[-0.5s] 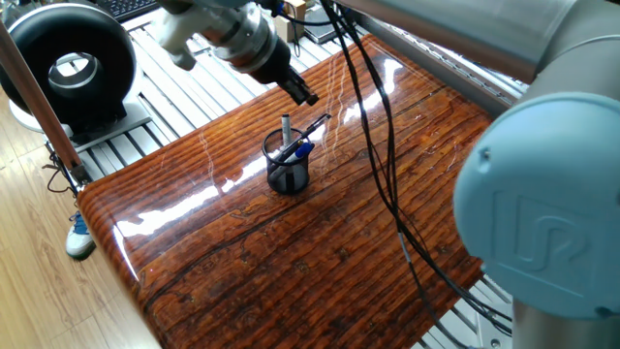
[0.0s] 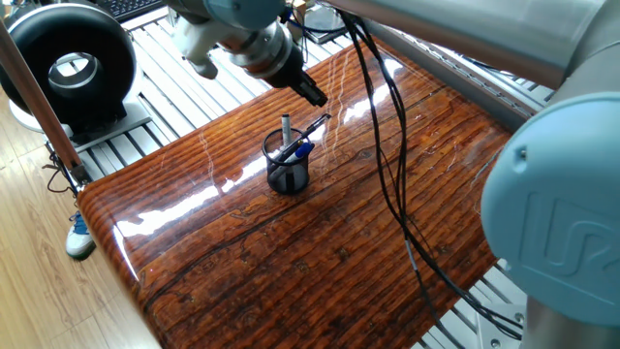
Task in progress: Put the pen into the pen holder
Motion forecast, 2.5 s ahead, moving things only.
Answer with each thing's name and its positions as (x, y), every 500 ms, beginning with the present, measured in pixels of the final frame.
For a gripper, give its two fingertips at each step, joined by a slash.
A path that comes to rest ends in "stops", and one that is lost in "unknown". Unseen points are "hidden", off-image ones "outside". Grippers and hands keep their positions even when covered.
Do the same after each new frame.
gripper: (322, 104)/(322, 103) (328, 111)/(327, 111) (325, 125)/(325, 124) (322, 128)/(321, 127) (305, 118)/(305, 118) (283, 108)/(283, 108)

